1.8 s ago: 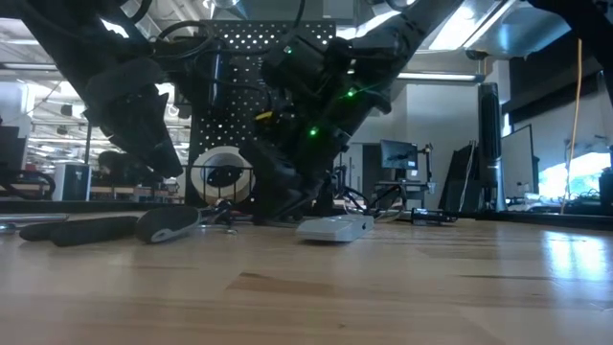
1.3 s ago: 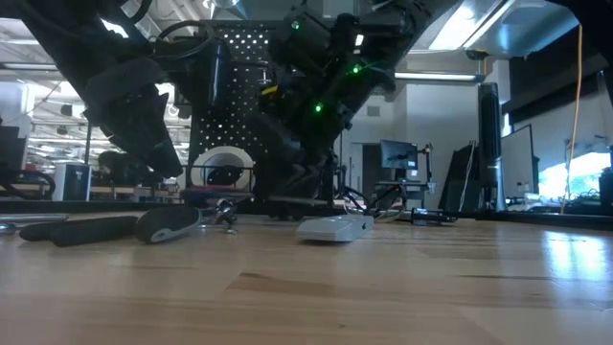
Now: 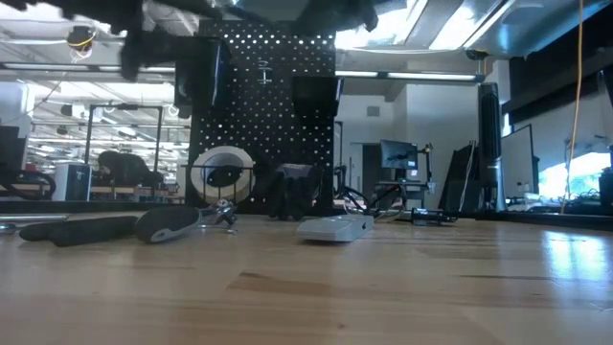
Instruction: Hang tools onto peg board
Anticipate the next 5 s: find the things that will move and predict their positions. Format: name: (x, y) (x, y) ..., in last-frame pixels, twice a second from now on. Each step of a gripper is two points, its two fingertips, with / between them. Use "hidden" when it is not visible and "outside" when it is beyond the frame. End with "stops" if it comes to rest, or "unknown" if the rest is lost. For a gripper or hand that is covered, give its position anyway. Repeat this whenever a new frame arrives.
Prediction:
red-handled scissors: (222, 9) (286, 5) (288, 5) (288, 6) (281, 13) (275, 21) (271, 29) (272, 30) (270, 18) stops
robot's left gripper: (211, 51)/(221, 18) (255, 15)/outside (265, 4)/outside (271, 1)/outside outside outside outside outside outside (201, 59)/(199, 42) (203, 81)/(202, 67)
robot's right gripper: (295, 34)/(299, 36) outside/(285, 1) outside/(285, 2) outside/(282, 2) outside outside outside outside outside outside outside

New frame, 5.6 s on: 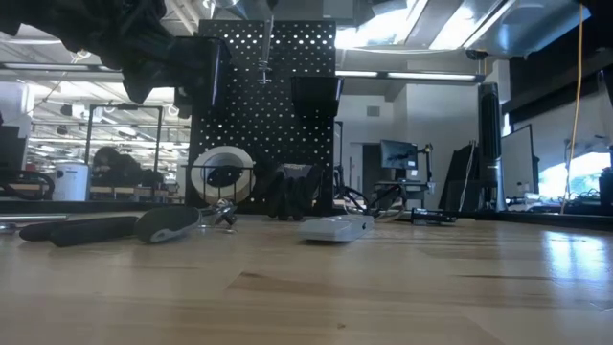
red-handled scissors: (268, 19) (263, 34) (261, 51) (261, 60) stops
robot's left gripper: (202, 82)/(201, 68) (202, 82)/(201, 68) (202, 82)/(201, 69) (202, 83)/(201, 69) (202, 82)/(201, 69) (203, 83)/(202, 69) (203, 83)/(202, 70) (201, 81)/(199, 67) (209, 83)/(207, 69) (240, 76)/(239, 64) (222, 102)/(224, 96)
robot's right gripper: outside outside (260, 26)/(262, 27) (260, 36)/(264, 37) (277, 14)/(288, 14) (274, 27)/(283, 25) (282, 34)/(292, 30) outside outside (408, 69)/(392, 77) (414, 126)/(400, 128)

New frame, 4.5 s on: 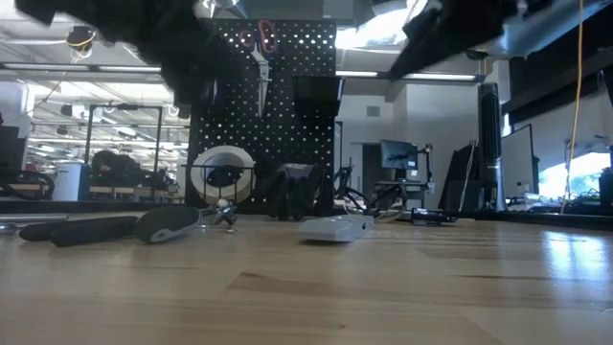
pliers with black and grey handles: (151, 224) (151, 224) (151, 224) (153, 224) (155, 223) (166, 214) (220, 90) (224, 26) (219, 19) (215, 28) (212, 44)
robot's left gripper: (240, 76)/(239, 64) (222, 102)/(224, 96) (209, 137)/(224, 132) (208, 204)/(225, 204) (210, 221)/(223, 222) (215, 218)/(219, 219) (269, 86)/(272, 84) outside outside outside (222, 34)/(225, 34)
robot's right gripper: (408, 69)/(392, 77) (414, 126)/(400, 128) (411, 133)/(398, 131) (411, 132)/(399, 132) (414, 137)/(401, 136) (414, 137)/(401, 136) (415, 139)/(403, 138) stops

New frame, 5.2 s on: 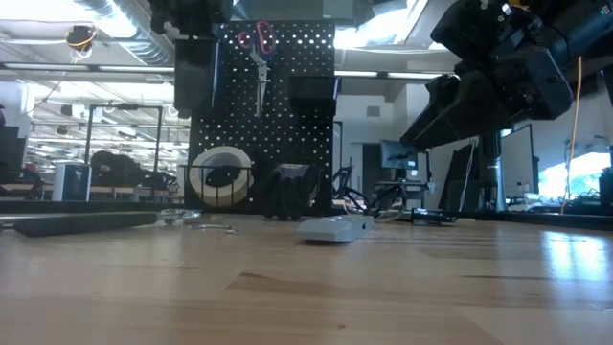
pliers with black and grey handles: (211, 50) (211, 59) stops
black-handled adjustable wrench: (105, 222) (105, 222) (105, 222) (105, 222) (105, 222) (105, 222) (105, 222) (105, 222) (112, 222) (115, 223) (150, 177)
robot's left gripper: (220, 39)/(223, 39) (216, 43)/(221, 43) (216, 14)/(229, 11) outside (205, 47)/(213, 35) (178, 124)/(187, 115) (133, 183)/(141, 184) (129, 217)/(138, 222) (133, 230)/(142, 234) (143, 233)/(145, 233) (176, 195)/(178, 195)

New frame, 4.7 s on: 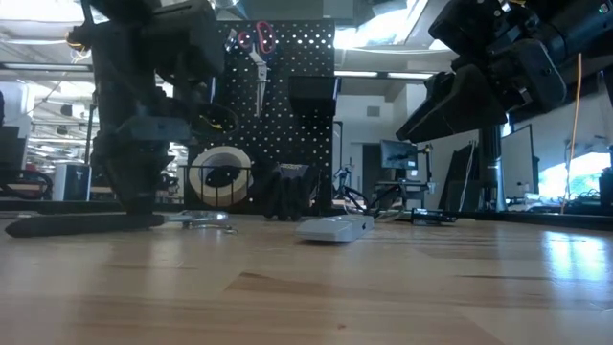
black-handled adjustable wrench: (115, 223) (173, 146) hidden hidden hidden hidden (205, 40) (202, 52) (199, 64) stops
robot's left gripper: (145, 231)/(147, 232) (192, 162)/(194, 161) (225, 52)/(227, 49) outside outside (214, 5)/(216, 5) (206, 37)/(209, 37) (201, 40)/(209, 40) outside (223, 13)/outside (154, 116)/(149, 108)

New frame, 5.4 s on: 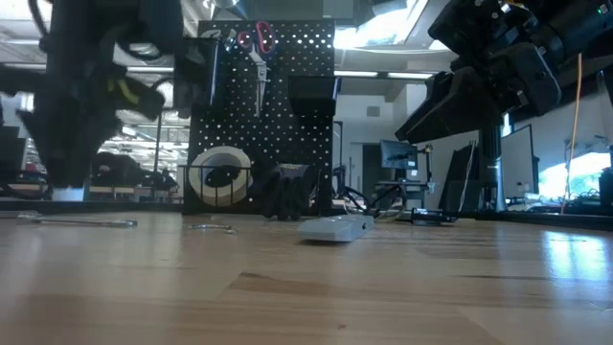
long silver combination wrench: (78, 221) (78, 221) (72, 222) (76, 218) (104, 206) (129, 222) (129, 222) (129, 222) (129, 222) (137, 214) (173, 174)
robot's left gripper: (80, 186)/(67, 188) (60, 226)/(43, 231) (54, 232)/(45, 235) (55, 232)/(52, 232) (93, 201)/(91, 201) (147, 158)/(147, 158) (128, 194)/(129, 192) (110, 231)/(110, 233) (108, 233)/(108, 233) (119, 216)/(119, 216) (153, 178)/(153, 177)
robot's right gripper: (409, 139)/(399, 137) (409, 139)/(399, 137) (409, 139)/(399, 137) (409, 139)/(399, 137) (409, 139)/(399, 137) (409, 139)/(399, 137) (409, 139)/(399, 137) (409, 139)/(399, 137) (409, 139)/(399, 137) (400, 124)/(388, 121) (338, 127)/(327, 107)

